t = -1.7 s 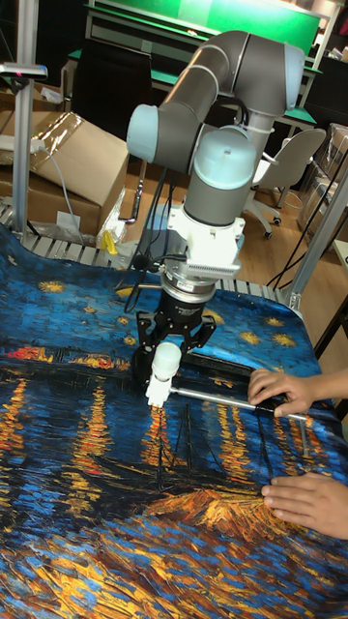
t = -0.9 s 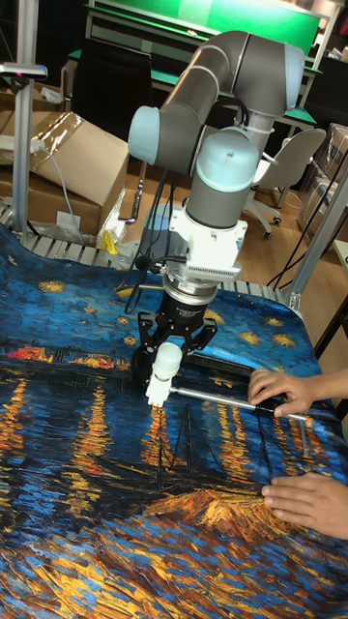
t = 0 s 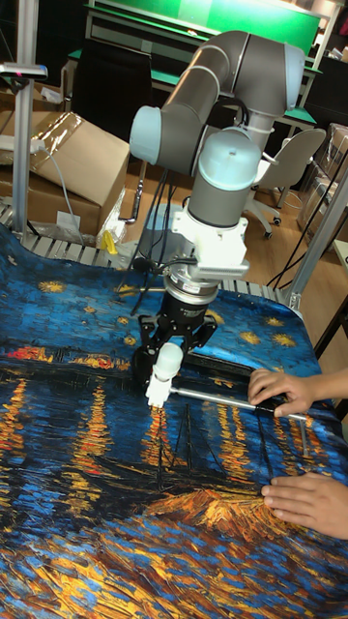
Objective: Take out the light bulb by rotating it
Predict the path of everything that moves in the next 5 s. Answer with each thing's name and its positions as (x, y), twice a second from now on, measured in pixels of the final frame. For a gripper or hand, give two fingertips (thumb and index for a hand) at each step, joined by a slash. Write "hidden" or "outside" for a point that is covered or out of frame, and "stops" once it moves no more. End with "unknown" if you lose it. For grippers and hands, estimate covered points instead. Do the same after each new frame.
white light bulb: (167, 364) (166, 366) (165, 369) (166, 372) (167, 375) (167, 372) (167, 368) (167, 365) stops
white bulb socket: (159, 389) (158, 392) (157, 395) (157, 398) (160, 401) (160, 398) (160, 394) stops
black two-finger gripper: (155, 367)/(178, 366) (155, 369)/(176, 364) (154, 372)/(173, 361) (154, 374)/(172, 361) (156, 375)/(171, 362) (153, 372)/(173, 362) (149, 369)/(176, 362) (148, 367)/(178, 363) (150, 367)/(178, 365) (153, 366)/(179, 367) (155, 367)/(179, 367)

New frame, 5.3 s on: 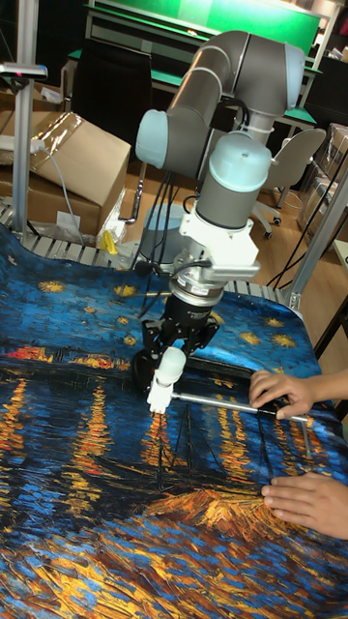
black two-finger gripper: (157, 369)/(179, 365) (158, 370)/(177, 362) (159, 372)/(175, 359) (157, 372)/(175, 358) (153, 373)/(175, 358) (150, 373)/(175, 357) (149, 371)/(178, 359) (150, 368)/(181, 364) (150, 368)/(183, 368) (152, 369)/(182, 366) (157, 372)/(178, 363)

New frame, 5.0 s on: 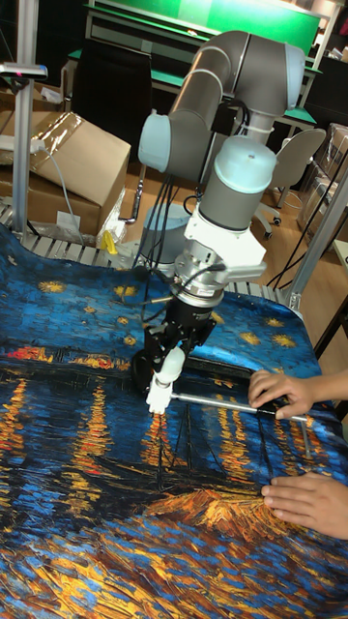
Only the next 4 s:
white light bulb: (170, 368) (162, 365) (155, 362) (147, 358) (140, 359) (135, 360) (136, 363) (131, 364) (102, 353)
white bulb socket: (159, 394) (160, 394) (161, 394) (162, 393) (166, 394) (169, 394) stops
black C-clamp with silver screw: (219, 388) (219, 388) (220, 387) (221, 387) (224, 388) stops
black two-finger gripper: (157, 372)/(178, 363) (151, 368)/(171, 357) (144, 363)/(163, 352) (138, 358)/(155, 347) (129, 358)/(151, 350) (123, 357)/(148, 355) (123, 358)/(151, 359) (124, 359)/(154, 363) (125, 358)/(155, 362)
human hand (upper in image) on the left: (276, 416)/(253, 407) (277, 416)/(254, 407) (278, 416)/(255, 407) (279, 416)/(256, 407) (276, 410)/(258, 407) (273, 405)/(260, 406) stops

